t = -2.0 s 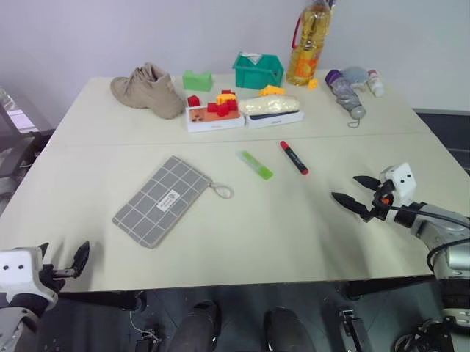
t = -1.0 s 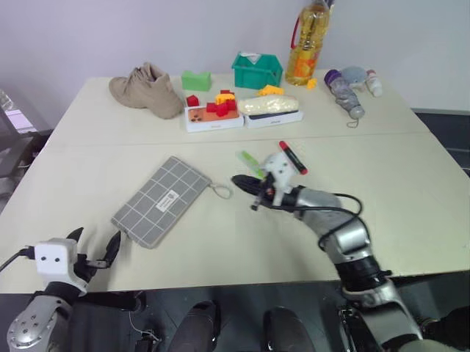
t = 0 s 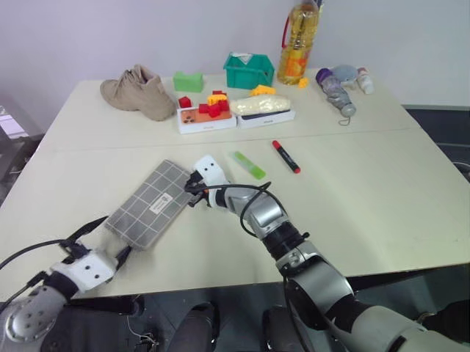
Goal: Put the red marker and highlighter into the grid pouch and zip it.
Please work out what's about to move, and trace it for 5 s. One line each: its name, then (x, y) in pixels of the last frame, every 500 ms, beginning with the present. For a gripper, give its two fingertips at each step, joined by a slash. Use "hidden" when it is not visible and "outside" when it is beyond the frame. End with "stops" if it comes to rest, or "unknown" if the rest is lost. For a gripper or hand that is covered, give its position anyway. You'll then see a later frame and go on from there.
gray grid zipper pouch: (154, 205) (168, 199) (187, 192) (206, 187) (211, 189) (215, 186) (217, 176) (200, 173) (193, 171) (211, 167) (220, 167)
green highlighter: (248, 165) (248, 165) (248, 165) (248, 165) (248, 165) (248, 165) (249, 165) (250, 163) (254, 160) (262, 161) (265, 164)
left gripper: (109, 216)/(137, 241) (140, 206)/(155, 228) (165, 203)/(172, 217) (189, 200)/(190, 208) (195, 201)/(197, 208) (202, 198)/(203, 205) (206, 188)/(207, 196) (188, 188)/(191, 194) (180, 187)/(184, 193) (194, 182)/(198, 188) (201, 182)/(205, 188)
right gripper: (186, 189)/(189, 180) (200, 188)/(208, 175) (218, 186)/(231, 169) (231, 181)/(250, 163) (236, 181)/(238, 178) (210, 206)/(213, 203) (208, 209)/(210, 205) (237, 186)/(242, 179) (258, 171)/(265, 163) (270, 175)/(277, 165) (273, 179)/(281, 168)

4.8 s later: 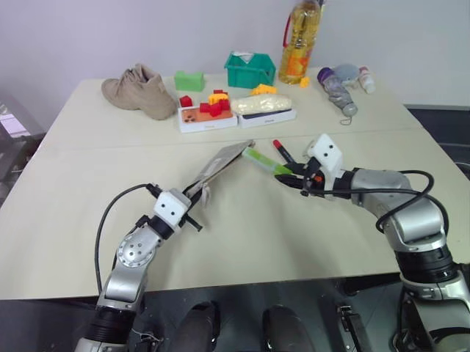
gray grid zipper pouch: (219, 165) (222, 171) (228, 179) (239, 197) (221, 172) (212, 162) (216, 161) (222, 164) (225, 167) (226, 169) (236, 181)
green highlighter: (266, 161) (263, 169) (259, 180) (256, 201) (230, 170) (219, 157) (223, 157) hidden hidden hidden (244, 176)
red and black marker: (286, 157) (286, 157) (286, 157) (286, 157) (286, 157) (288, 154) (277, 158) (268, 165) (267, 169) (272, 170) (251, 188)
left gripper: (200, 180)/(203, 186) (203, 184)/(206, 191) (210, 192)/(212, 200) (230, 210)/(226, 219) (205, 187)/(206, 194) (193, 177)/(197, 183) (195, 176)/(199, 182) (199, 178)/(203, 184) (202, 181)/(207, 187) (203, 183)/(208, 188) (219, 191)/(218, 199)
right gripper: (275, 177)/(282, 166) (271, 182)/(278, 171) (268, 192)/(274, 179) (262, 216)/(267, 189) (281, 182)/(294, 166) (291, 165)/(301, 157) (287, 169)/(291, 161) (282, 176)/(286, 166) (281, 178)/(285, 169) (285, 179)/(289, 169) (265, 191)/(267, 181)

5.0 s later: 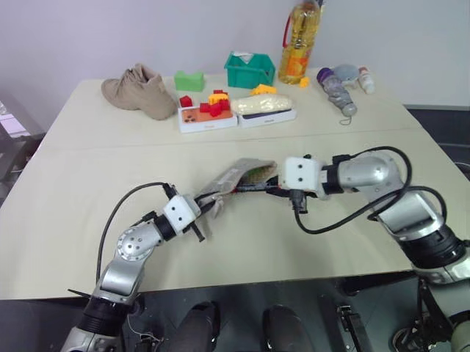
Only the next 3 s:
gray grid zipper pouch: (236, 181) (242, 183) (252, 156) (260, 137) (255, 146) (252, 167) (244, 183)
green highlighter: (244, 176) (251, 178) (262, 150) (269, 130) (264, 139) hidden hidden
red and black marker: (251, 188) (247, 188) (255, 158) (262, 137) (257, 145) hidden hidden
left gripper: (219, 191)/(218, 199) (226, 195)/(225, 203) (231, 171)/(233, 177) (237, 155)/(240, 160) (236, 161)/(239, 164) (225, 174)/(234, 176) (178, 190)/(193, 201)
right gripper: (265, 191)/(267, 181) (259, 195)/(263, 169) (259, 188)/(267, 162) (250, 173)/(256, 161) (259, 154)/(263, 148) (301, 147)/(304, 143) (311, 189)/(322, 174)

